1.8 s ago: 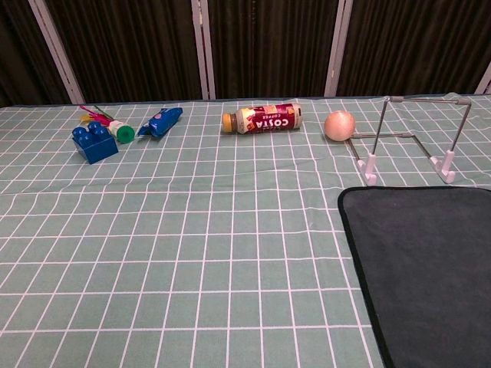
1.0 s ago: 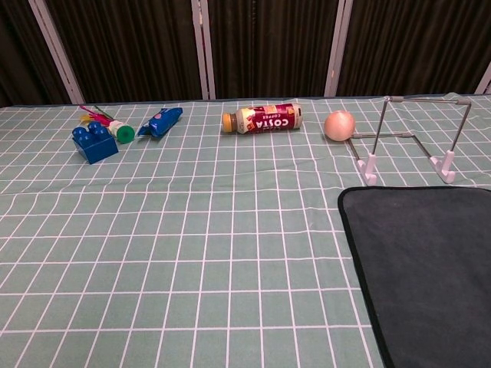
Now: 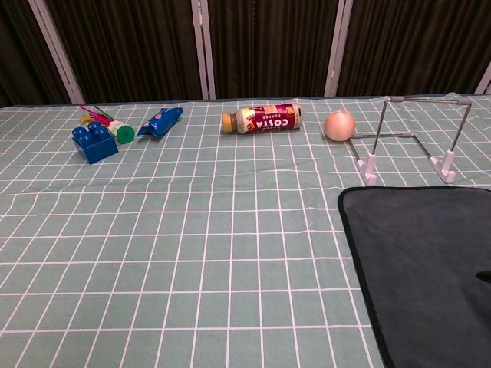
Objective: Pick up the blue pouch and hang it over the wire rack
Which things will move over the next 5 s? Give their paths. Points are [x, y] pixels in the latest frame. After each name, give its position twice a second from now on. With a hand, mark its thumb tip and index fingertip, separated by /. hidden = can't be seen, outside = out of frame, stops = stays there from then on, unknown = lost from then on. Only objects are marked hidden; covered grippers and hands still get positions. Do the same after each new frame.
blue and grey cloth pouch: [437, 276] [437, 276] [437, 276] [437, 276] [434, 274] [432, 259] [430, 242] [430, 233] [430, 226] stops
five-fingered robot hand: outside outside outside outside outside [468, 248]/[463, 241] [451, 227]/[446, 220] [442, 206]/[437, 199] [445, 196]/[441, 189] [447, 194]/[443, 187] [440, 200]/[431, 179]

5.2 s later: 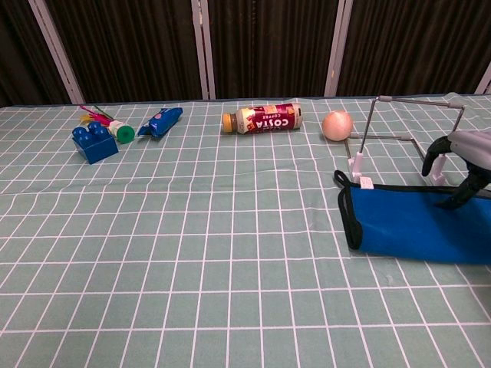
five-fingered robot hand: [436, 205]/[424, 174] [485, 219]/[464, 184] outside outside outside outside outside [489, 186]/[489, 178] outside [469, 177]/[462, 125] [409, 196]/[355, 157]

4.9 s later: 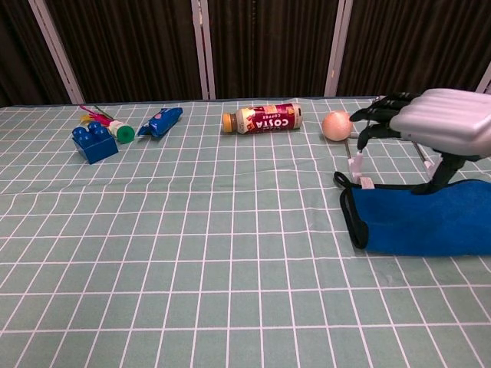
blue and grey cloth pouch: [430, 219] [430, 219] [430, 219] [430, 219] [430, 219] [430, 219] [430, 219] [430, 219] [428, 219] [422, 210] [416, 171]
five-fingered robot hand: [413, 191]/[360, 149] [392, 215]/[336, 186] [384, 224]/[329, 198] [375, 224]/[321, 199] [373, 223]/[331, 205] [373, 221]/[343, 209] [372, 219]/[352, 212] [369, 218]/[356, 214] [365, 215]/[354, 210] [372, 176]/[360, 167] [405, 104]/[395, 90]

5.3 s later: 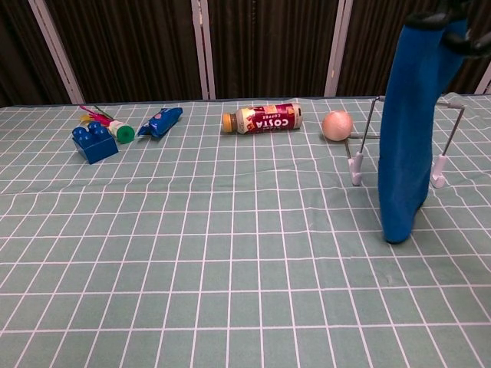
blue and grey cloth pouch: [412, 123] [431, 84] [443, 97] [432, 101] [427, 102] [422, 98] [419, 106] [417, 117] [417, 129] [417, 140] [417, 140]
five-fingered robot hand: [445, 39]/[439, 23] outside outside [465, 33]/[466, 20] [447, 34]/[452, 22] [431, 29]/[438, 20] [421, 40]/[427, 32] [413, 59]/[419, 50] [408, 68]/[417, 53] [407, 57]/[423, 21] outside

